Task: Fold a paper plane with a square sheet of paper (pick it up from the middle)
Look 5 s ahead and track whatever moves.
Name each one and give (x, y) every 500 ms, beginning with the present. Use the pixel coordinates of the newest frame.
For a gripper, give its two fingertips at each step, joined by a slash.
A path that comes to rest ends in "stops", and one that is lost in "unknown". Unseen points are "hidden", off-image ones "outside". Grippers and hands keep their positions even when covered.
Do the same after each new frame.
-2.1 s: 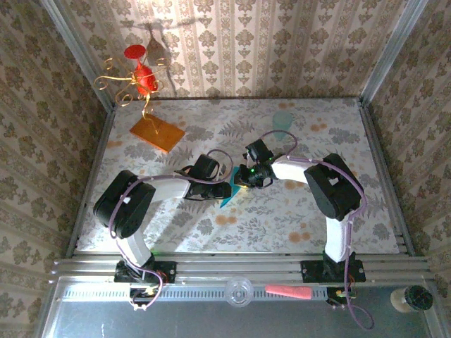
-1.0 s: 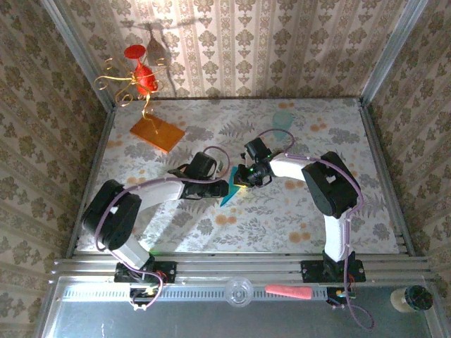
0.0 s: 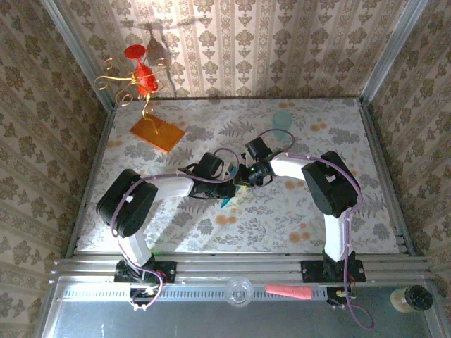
robot's left gripper: (234, 193)/(235, 193) (234, 195)/(235, 195) (235, 195)/(235, 195) (234, 196)/(235, 196) (233, 199)/(233, 199) (232, 202)/(232, 202) (231, 204)/(231, 204) (226, 213)/(226, 213) (227, 197)/(227, 197) stops
robot's right gripper: (236, 183)/(238, 184) (237, 183)/(238, 184) (237, 183)/(238, 184) (237, 183)/(238, 184) (236, 184)/(238, 184) (236, 184)/(238, 184) (236, 184)/(238, 184) (236, 184)/(237, 185) (235, 185)/(236, 185) (234, 184)/(235, 185) (235, 174)/(237, 175)

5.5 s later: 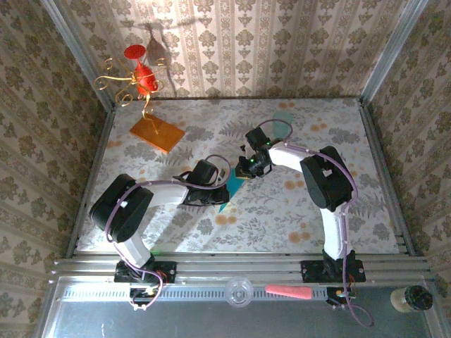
robot's left gripper: (228, 199)/(229, 199) (233, 188)/(233, 188) (230, 187)/(230, 186) (230, 187)/(230, 186) (231, 186)/(231, 186) (234, 190)/(234, 190) stops
robot's right gripper: (238, 176)/(240, 176) (239, 177)/(241, 177) (239, 175)/(241, 176) (241, 179)/(242, 179) (240, 181)/(240, 181) (238, 180)/(239, 180) (240, 178)/(241, 178) (247, 169)/(247, 169) (250, 164)/(250, 164) (253, 157)/(254, 157) (241, 178)/(241, 179)

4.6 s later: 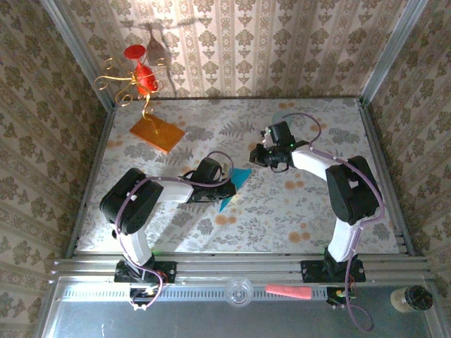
blue folded paper plane: (235, 184) (234, 185) (233, 185) (233, 185) (233, 185) (233, 185) (233, 185) (233, 185) (233, 185) (230, 182) (216, 175)
robot's left gripper: (235, 193)/(235, 192) (235, 193)/(235, 193) (240, 185)/(240, 185) (234, 195)/(235, 195) (216, 217)/(218, 216) (187, 194)/(205, 189) (171, 193)/(192, 184) (171, 193)/(192, 186) (173, 193)/(193, 185) (174, 190)/(193, 181) (178, 180)/(194, 171)
robot's right gripper: (251, 159)/(251, 159) (240, 177)/(240, 177) (239, 177)/(239, 177) (239, 177)/(239, 177) (239, 177)/(239, 177) (232, 175)/(247, 177) (228, 184)/(248, 185) (232, 187)/(247, 189) (238, 187)/(245, 189) (239, 177)/(239, 177) (226, 172)/(226, 172)

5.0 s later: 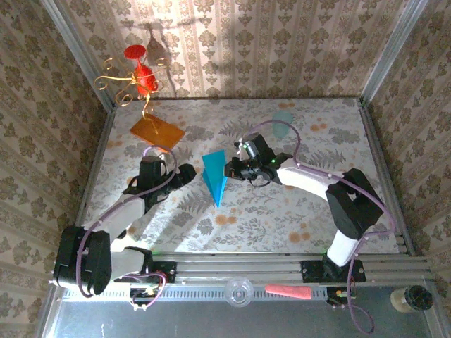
blue folded paper plane: (216, 175) (224, 179) (229, 181) (229, 179) (228, 178) (228, 179) stops
robot's left gripper: (178, 180)/(194, 171) (195, 180)/(211, 174) (212, 182)/(221, 179) (218, 180)/(218, 180) (214, 176)/(214, 176) (215, 181)/(215, 181) (215, 181)/(215, 181) (216, 182)/(216, 181) (217, 181)/(217, 181) stops
robot's right gripper: (226, 172)/(226, 172) (236, 179)/(236, 179) (239, 181)/(240, 182) (240, 182)/(241, 182) (243, 178)/(243, 178) (243, 179)/(245, 179) (240, 176)/(250, 178) (228, 193)/(239, 194) (225, 194)/(235, 194) (224, 194)/(235, 194) (229, 193)/(237, 192)

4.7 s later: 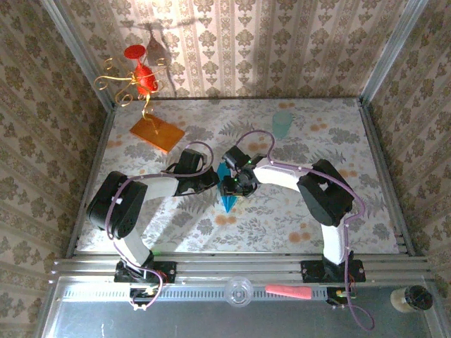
blue folded paper plane: (228, 182) (230, 182) (231, 183) (233, 183) (235, 182) (237, 180) (243, 154) stops
robot's left gripper: (219, 180)/(219, 180) (217, 180)/(221, 178) (196, 173)/(206, 167) (189, 181)/(202, 175) (186, 182)/(202, 174) (174, 182)/(194, 172) (172, 185)/(193, 175) (173, 185)/(194, 175) stops
robot's right gripper: (225, 193)/(235, 193) (230, 193)/(237, 192) (230, 191)/(238, 191) (230, 192)/(238, 192) (231, 192)/(237, 191) (239, 186)/(241, 186) (246, 160)/(247, 160) (246, 163)/(249, 162) (245, 165)/(250, 165) (244, 165)/(254, 164) (242, 163)/(255, 162)

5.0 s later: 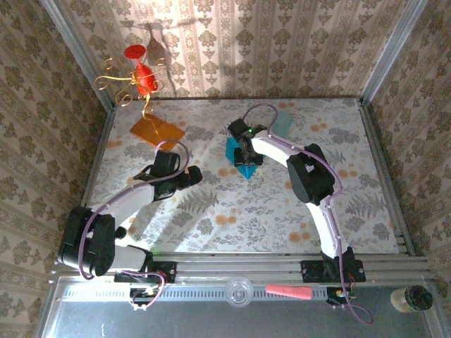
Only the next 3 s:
robot's left gripper: (176, 184)/(197, 176) (176, 184)/(197, 175) (153, 172)/(175, 162) (123, 169)/(148, 161) (122, 173)/(147, 167) (130, 166)/(154, 163) (138, 159)/(162, 158)
robot's right gripper: (242, 163)/(255, 162) (242, 160)/(255, 159) (249, 135)/(270, 137) (314, 144)/(341, 154) (320, 160)/(345, 167) (312, 152)/(337, 156) (304, 157)/(328, 158)

